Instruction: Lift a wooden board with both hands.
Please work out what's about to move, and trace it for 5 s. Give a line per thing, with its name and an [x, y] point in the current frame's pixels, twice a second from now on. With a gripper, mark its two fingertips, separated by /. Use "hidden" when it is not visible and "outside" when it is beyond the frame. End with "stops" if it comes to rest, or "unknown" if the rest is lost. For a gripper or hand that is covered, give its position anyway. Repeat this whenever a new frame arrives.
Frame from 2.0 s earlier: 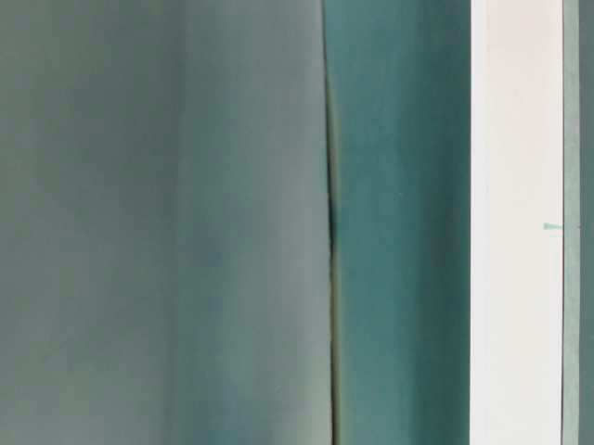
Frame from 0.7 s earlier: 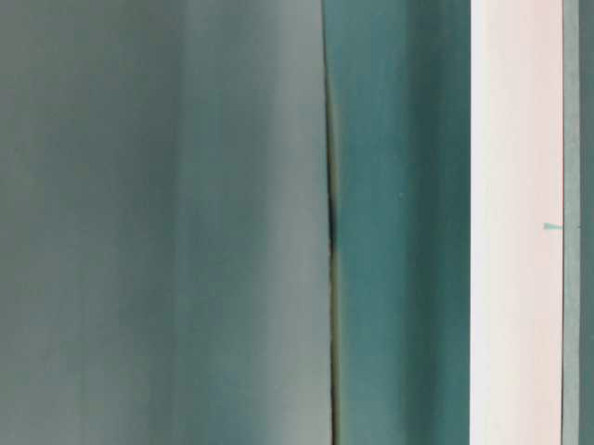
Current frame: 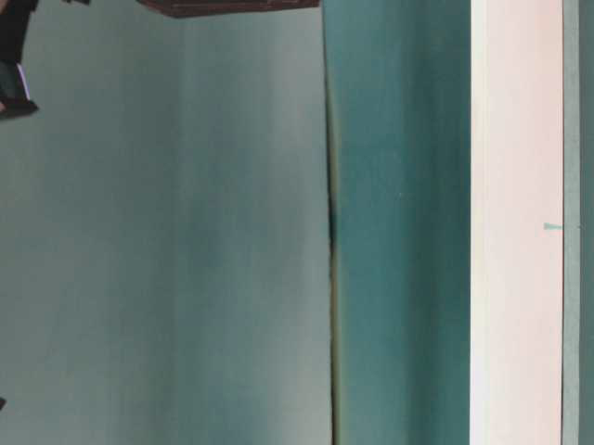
white wooden board: [516, 225] [516, 225] [516, 225] [516, 225] [516, 225] [516, 225] [515, 225] [514, 225] [464, 228] [380, 228] [289, 228]
right gripper: [318, 2]/[320, 0] [343, 6]/[355, 0] [374, 21]/[407, 0] [416, 33]/[466, 1] [460, 33]/[515, 3] [505, 33]/[564, 6] [516, 25]/[557, 7] [527, 17]/[549, 8] [483, 18]/[503, 9] [396, 17]/[415, 8] [305, 12]/[324, 5]
left gripper: outside outside [391, 443]/[424, 443] [434, 443]/[481, 443] [472, 439]/[523, 443] [510, 434]/[565, 443] [519, 439]/[558, 443] [527, 443]/[549, 443] outside outside outside

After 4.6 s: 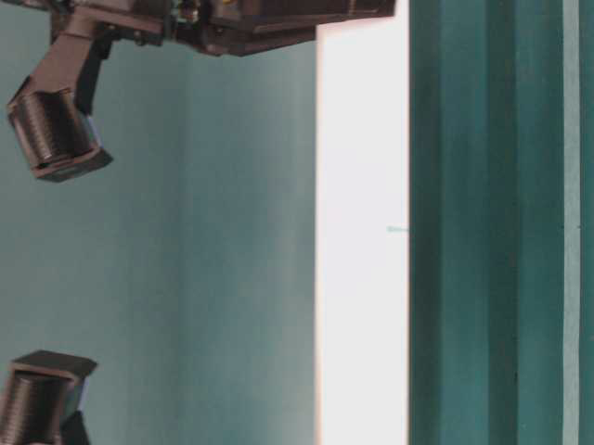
white wooden board: [362, 228] [271, 227] [180, 227] [105, 226] hidden hidden hidden hidden [83, 229] [228, 231] [343, 230]
right gripper: [376, 17]/[394, 7] [287, 11]/[306, 5] [198, 5]/[217, 2] [125, 0]/[144, 0] outside outside outside outside outside [240, 15]/[259, 4] [346, 18]/[365, 8]

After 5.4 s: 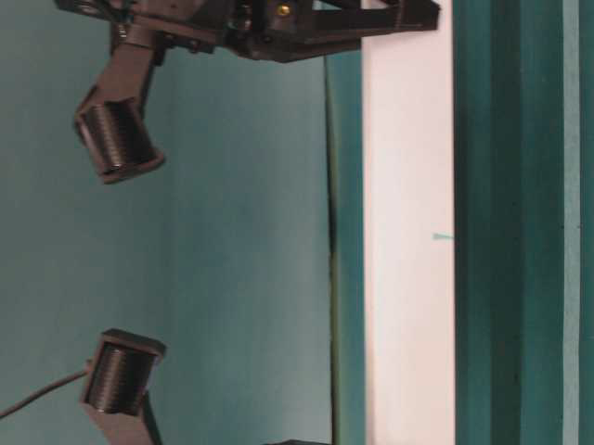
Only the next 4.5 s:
white wooden board: [409, 235] [455, 230] [501, 226] [515, 224] stops
right gripper: [420, 25]/[439, 17] [466, 21]/[486, 14] [510, 14]/[530, 5] [528, 13]/[549, 3] [533, 13]/[555, 3] [528, 14]/[559, 2] [513, 18]/[568, 0] [404, 33]/[452, 2] [286, 28]/[308, 0] [125, 1]/[136, 0]
left gripper: [420, 443]/[440, 443] [468, 443]/[489, 443] [516, 443]/[538, 443] [527, 443]/[549, 443] [529, 443]/[551, 443] [529, 443]/[551, 443] outside outside outside outside

